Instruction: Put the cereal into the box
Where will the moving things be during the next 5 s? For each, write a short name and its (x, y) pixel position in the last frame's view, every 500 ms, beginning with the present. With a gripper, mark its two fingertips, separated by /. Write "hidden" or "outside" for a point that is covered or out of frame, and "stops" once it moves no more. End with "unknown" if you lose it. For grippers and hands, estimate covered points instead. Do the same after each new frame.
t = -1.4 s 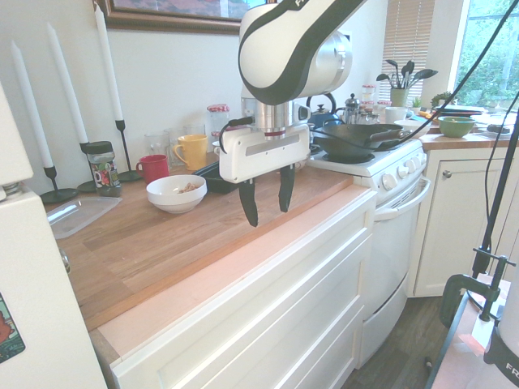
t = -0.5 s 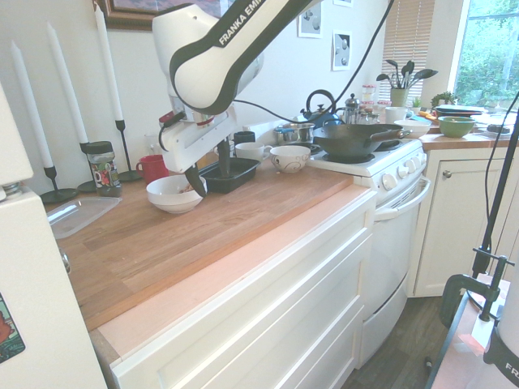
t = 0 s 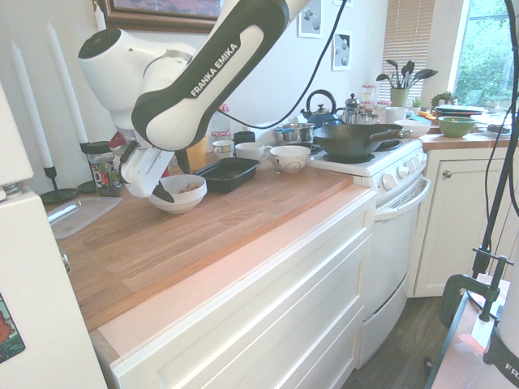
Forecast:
white bowl: (177, 194) (177, 193) (177, 193) (182, 191) (191, 189) (199, 186) (195, 169) (194, 160) (200, 140) (217, 140) (224, 143)
cereal pieces: (187, 190) hidden hidden hidden hidden (208, 185) (204, 169) (203, 160) hidden hidden hidden
black plastic box: (226, 174) (226, 174) (226, 174) (230, 174) (236, 173) (242, 173) (240, 169) (241, 173) stops
robot gripper: (172, 202)/(187, 173) (174, 206)/(188, 178) (177, 211)/(189, 183) (180, 211)/(190, 186) (185, 208)/(192, 189) (190, 205)/(193, 191) (182, 186)/(184, 172) (178, 177)/(181, 160) (180, 152)/(187, 135) (196, 146)/(204, 130) (204, 144)/(215, 129)

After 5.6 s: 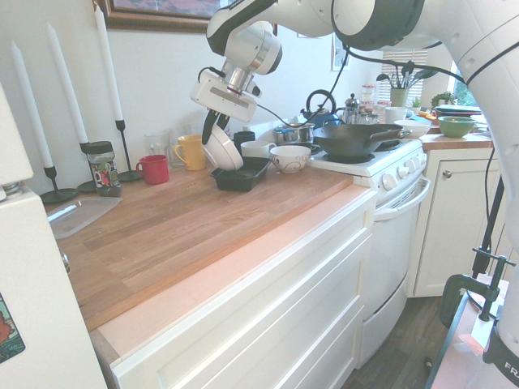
white bowl: (221, 148) (219, 145) (222, 149) (224, 148) (227, 143) (225, 141) (204, 142) (183, 143) (191, 168) (183, 190) (177, 202)
robot gripper: (204, 143)/(218, 130) (204, 133)/(220, 125) (208, 135)/(225, 128) (212, 131)/(231, 127) (217, 123)/(236, 121) (214, 122)/(233, 121) (187, 131)/(204, 123) (161, 141)/(175, 126) (172, 179)/(179, 160) (168, 209)/(170, 188) (164, 223)/(166, 203)

